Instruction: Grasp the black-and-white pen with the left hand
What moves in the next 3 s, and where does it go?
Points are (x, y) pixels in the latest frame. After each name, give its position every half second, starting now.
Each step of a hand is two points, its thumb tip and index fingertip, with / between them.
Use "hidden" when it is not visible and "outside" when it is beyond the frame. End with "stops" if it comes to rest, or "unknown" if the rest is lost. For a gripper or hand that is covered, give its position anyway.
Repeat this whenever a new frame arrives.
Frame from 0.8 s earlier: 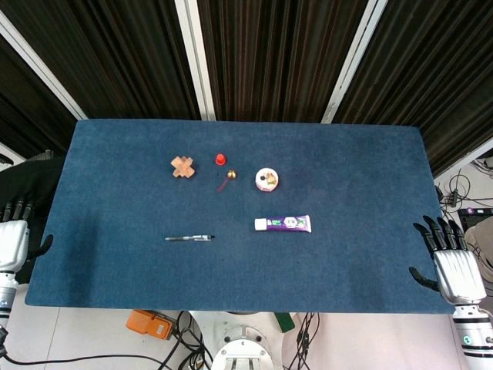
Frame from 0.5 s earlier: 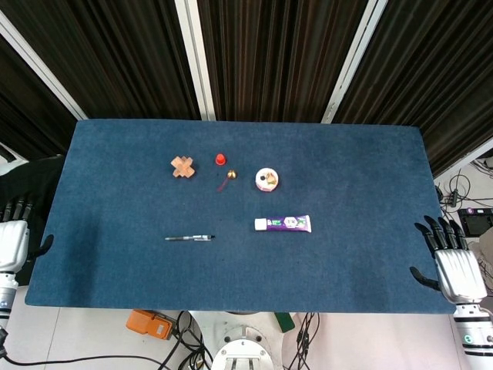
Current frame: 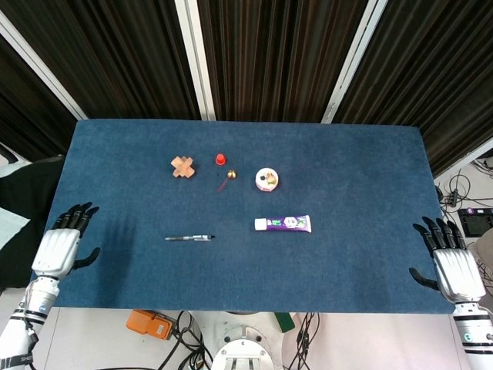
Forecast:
left hand: (99, 248)/(99, 207) (143, 247)/(148, 217) (176, 247)/(183, 224) (186, 247)/(191, 230) (190, 244)/(194, 235) (194, 241)/(197, 234) (193, 240)/(196, 233)

